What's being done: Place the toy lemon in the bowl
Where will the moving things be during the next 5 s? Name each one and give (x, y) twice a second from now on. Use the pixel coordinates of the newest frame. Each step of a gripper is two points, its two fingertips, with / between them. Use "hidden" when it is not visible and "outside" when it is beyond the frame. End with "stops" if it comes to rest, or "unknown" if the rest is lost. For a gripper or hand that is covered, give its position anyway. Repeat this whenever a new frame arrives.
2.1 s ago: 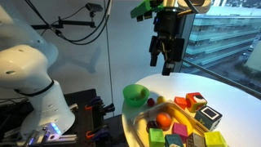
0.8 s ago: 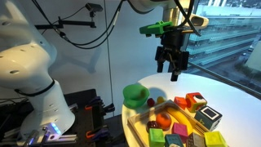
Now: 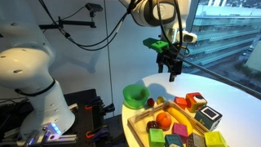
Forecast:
gripper: (171, 81)/(160, 73) (167, 88)/(158, 80) (164, 96)/(155, 87) (163, 96)/(155, 88) (163, 99)/(154, 90) (163, 99)/(155, 90) (162, 99)/(154, 90) (162, 101)/(154, 92) (163, 102)/(155, 93) (165, 104)/(157, 95) (168, 105)/(160, 96)

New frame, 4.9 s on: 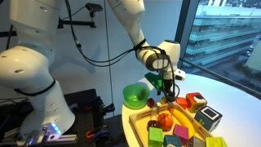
yellow toy lemon: (165, 100) (165, 100) (165, 100) (165, 98) (164, 90) (157, 85) (149, 83) (140, 86) (135, 89) (133, 93) (134, 96)
gripper: (167, 105)/(159, 96) (169, 106)/(161, 97) (169, 105)/(164, 99) (169, 102)/(163, 96) (167, 94)/(162, 89) (161, 89)/(155, 84) (153, 86)/(147, 81) (143, 90)/(137, 85) (138, 94)/(132, 88) (137, 97)/(132, 92) (137, 102)/(131, 96)

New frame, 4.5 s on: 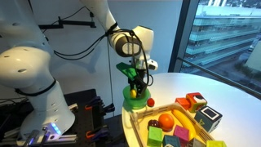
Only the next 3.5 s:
yellow toy lemon: (133, 94) (134, 96) (135, 98) stops
gripper: (137, 97)/(132, 92) (137, 102)/(131, 97) (139, 103)/(131, 95) (142, 101)/(133, 92) (144, 96)/(135, 87) (145, 88)/(135, 80) (140, 81)/(130, 73) (141, 72)/(131, 65)

